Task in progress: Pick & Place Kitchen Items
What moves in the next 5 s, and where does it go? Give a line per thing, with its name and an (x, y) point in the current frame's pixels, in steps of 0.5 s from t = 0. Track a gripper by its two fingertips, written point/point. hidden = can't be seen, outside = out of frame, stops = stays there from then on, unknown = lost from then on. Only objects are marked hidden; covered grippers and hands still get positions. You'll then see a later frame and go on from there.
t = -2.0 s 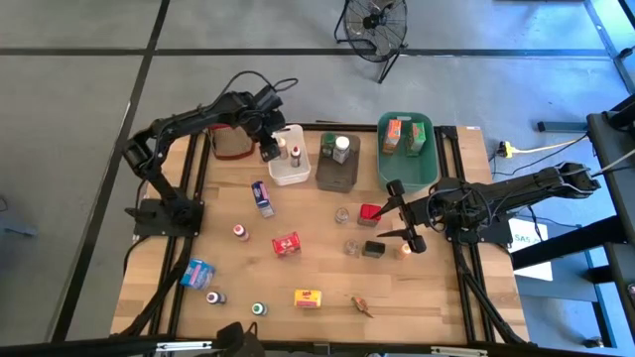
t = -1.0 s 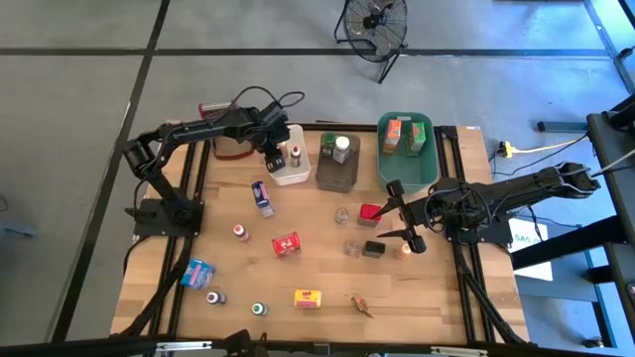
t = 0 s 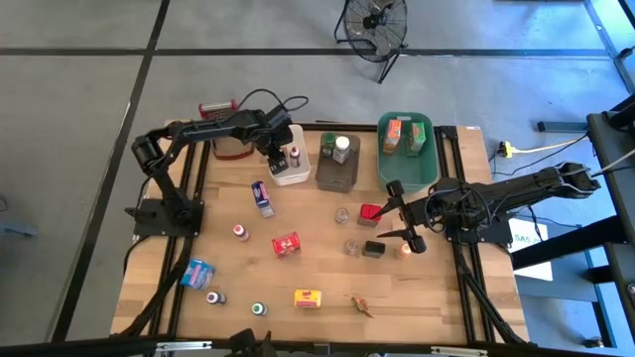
robot's left gripper: (278, 153)/(281, 161) (278, 155)/(281, 163) (274, 150)/(279, 161) (271, 151)/(276, 162) (274, 150)/(279, 162) (272, 149)/(278, 163) (270, 148)/(277, 161) (271, 148)/(278, 161) (271, 146)/(280, 161) (268, 142)/(279, 157) (248, 147)/(258, 167)

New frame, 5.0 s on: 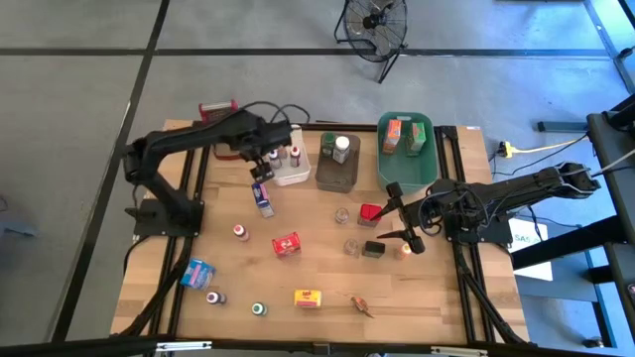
robot's left gripper: (248, 147)/(258, 167) (241, 167)/(249, 189) (238, 186)/(243, 211) (239, 210)/(242, 234) (235, 221)/(237, 243) (235, 220)/(238, 241) (238, 225)/(240, 245) (241, 225)/(243, 244) stops

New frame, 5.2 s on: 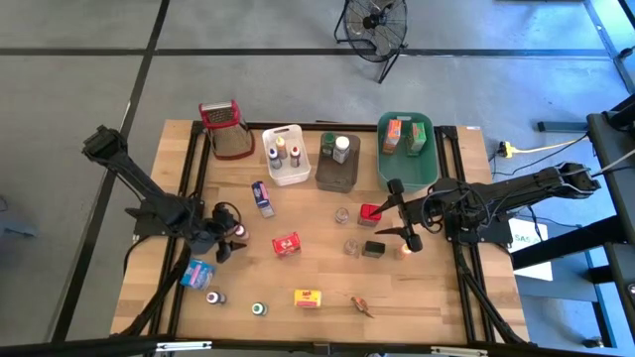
small pink bottle with white cap: (241, 233) (241, 233) (241, 233) (241, 231) (242, 226) (244, 222) (247, 218) (270, 219) (292, 219) (299, 217) (305, 217)
robot's left gripper: (244, 227)/(247, 245) (244, 225)/(247, 243) (244, 225)/(247, 243) (244, 223)/(247, 239) (245, 228)/(247, 235) (246, 232)/(247, 239) (250, 218)/(251, 227) (277, 216)/(277, 225) (299, 215)/(300, 224) (302, 210)/(303, 218) (310, 208)/(311, 217)
robot's right gripper: (374, 232)/(369, 215) (374, 232)/(369, 215) (374, 232)/(369, 215) (374, 232)/(369, 215) (374, 232)/(369, 215) (370, 231)/(365, 214) (358, 226)/(355, 201) (335, 227)/(333, 200) (308, 224)/(310, 197) stops

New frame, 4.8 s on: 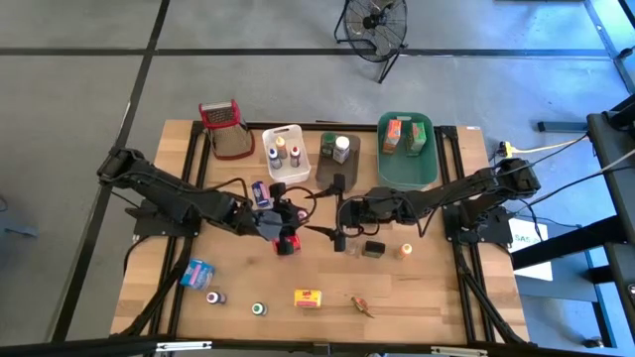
small pink bottle with white cap: (301, 216) (313, 219) (314, 218) (314, 215) (318, 215) (340, 211) (362, 206) (374, 216) (372, 230) (368, 232) (358, 225)
robot's left gripper: (307, 211)/(308, 220) (318, 214)/(318, 223) (319, 213)/(320, 222) (320, 212)/(320, 220) (320, 213)/(320, 222) (319, 207)/(320, 222) (292, 203)/(294, 219) (290, 202)/(292, 218) (328, 210)/(327, 228) (345, 222)/(342, 239) (346, 218)/(343, 235)
robot's right gripper: (304, 226)/(305, 198) (305, 228)/(304, 200) (305, 229)/(305, 202) (306, 227)/(304, 209) (305, 222)/(304, 211) (308, 222)/(307, 211) (345, 212)/(345, 201) (365, 217)/(363, 205) (364, 242)/(361, 230) (361, 242)/(357, 230) (347, 229)/(344, 217)

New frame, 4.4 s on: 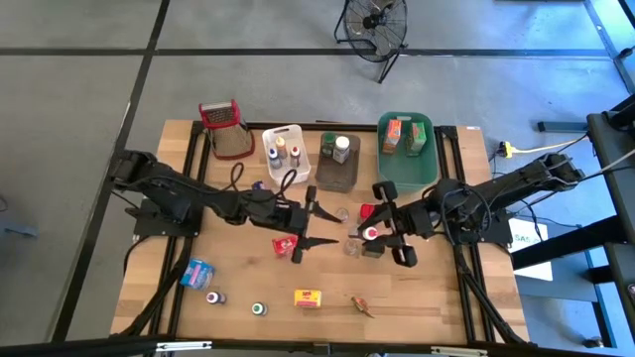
small pink bottle with white cap: (370, 233) (360, 227) (350, 220) (344, 218) (342, 217) (335, 218) (334, 220) (335, 221) (335, 223) (341, 222) (348, 220)
robot's left gripper: (343, 223)/(339, 241) (346, 218)/(343, 235) (349, 213)/(345, 230) (350, 216)/(348, 231) (346, 218)/(345, 227) (340, 217)/(339, 225) (341, 213)/(340, 222) (344, 215)/(343, 224) (344, 219)/(342, 227) (344, 219)/(342, 230) (332, 207)/(332, 223)
robot's right gripper: (362, 243)/(358, 231) (347, 231)/(345, 219) (341, 224)/(338, 211) (336, 226)/(333, 213) (336, 226)/(333, 211) (344, 229)/(341, 208) (336, 231)/(334, 210) (320, 235)/(318, 214) (321, 240)/(320, 220) (321, 235)/(321, 226) (334, 223)/(335, 214)

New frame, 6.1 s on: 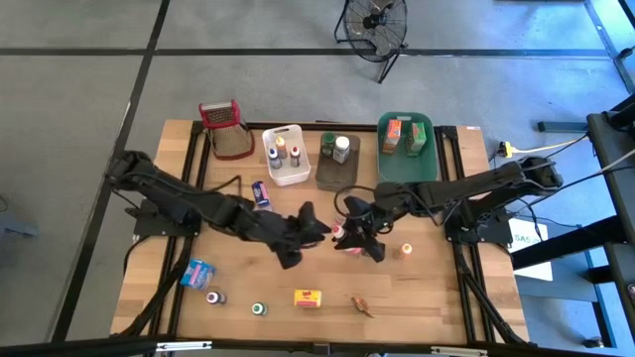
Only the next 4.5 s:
robot's left gripper: (331, 230)/(325, 236) (331, 241)/(325, 247) (333, 236)/(326, 243) (337, 238)/(323, 251) (338, 243)/(324, 256) (347, 244)/(333, 255) (348, 246)/(336, 256) (350, 249)/(341, 256) stops
robot's right gripper: (334, 248)/(332, 242) (335, 258)/(333, 252) stops

